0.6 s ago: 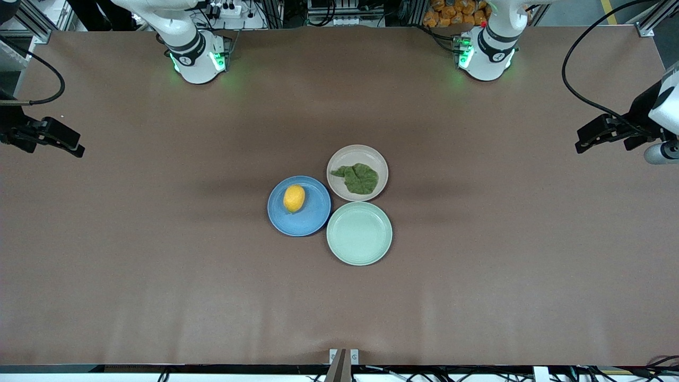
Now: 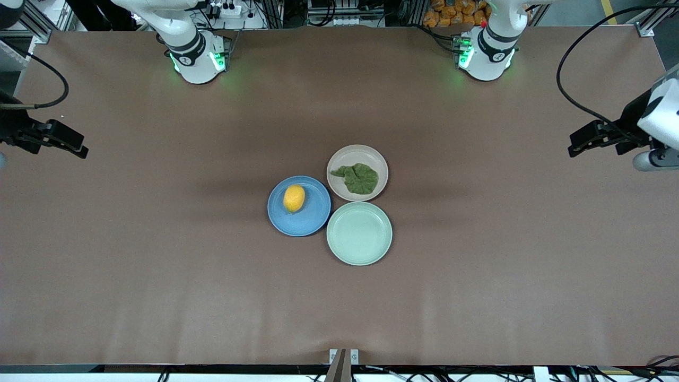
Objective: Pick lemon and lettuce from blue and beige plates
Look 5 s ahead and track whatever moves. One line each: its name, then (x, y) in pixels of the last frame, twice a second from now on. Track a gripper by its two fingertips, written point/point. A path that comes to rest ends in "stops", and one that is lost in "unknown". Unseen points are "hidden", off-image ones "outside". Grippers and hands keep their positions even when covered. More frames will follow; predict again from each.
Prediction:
yellow lemon: (294, 198) (294, 198) (294, 198) (294, 198) (294, 198) (295, 199) (295, 199) (294, 201) (284, 208) (233, 206) (156, 203)
robot's left gripper: (572, 154)/(615, 151) (503, 172)/(541, 165) (415, 182)/(446, 166) (371, 179)/(397, 162) (377, 188)/(400, 170) (355, 186)/(376, 171) (342, 180)/(363, 166) (337, 177)/(357, 165) (344, 178)/(356, 170) (350, 178)/(351, 177) (348, 185)/(349, 185)
robot's right gripper: (41, 150)/(85, 154) (93, 169)/(132, 170) (163, 198)/(195, 203) (245, 202)/(274, 210) (271, 202)/(297, 211) (275, 197)/(301, 205) (284, 192)/(310, 200) (289, 194)/(306, 199) (280, 203)/(298, 208) (228, 201)/(248, 204) (149, 199)/(167, 197)

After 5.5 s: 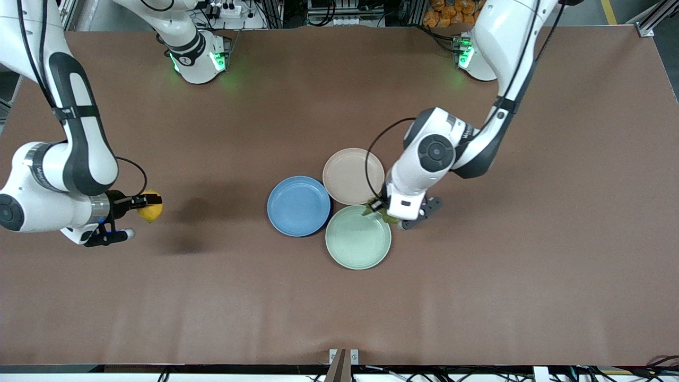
yellow lemon: (151, 206) (160, 204) (166, 204) (168, 203) stops
green lettuce leaf: (384, 213) (430, 232) (467, 240) stops
robot's left gripper: (379, 204)/(380, 204) (427, 227)/(428, 227) (466, 235)/(467, 234) (473, 238)/(482, 235) (475, 241)/(504, 235) (508, 223)/(543, 216) (534, 194)/(575, 186) (545, 167)/(588, 160) (558, 153)/(602, 146) (555, 149)/(600, 142) (555, 148)/(599, 142)
robot's right gripper: (142, 203)/(159, 200) (153, 202)/(169, 199) (159, 202)/(174, 199) (160, 203)/(177, 200) (113, 210)/(139, 205) (61, 207)/(95, 201) (36, 175)/(77, 168) (50, 155)/(92, 155) (22, 157)/(67, 160) (15, 131)/(63, 135) (19, 131)/(67, 134)

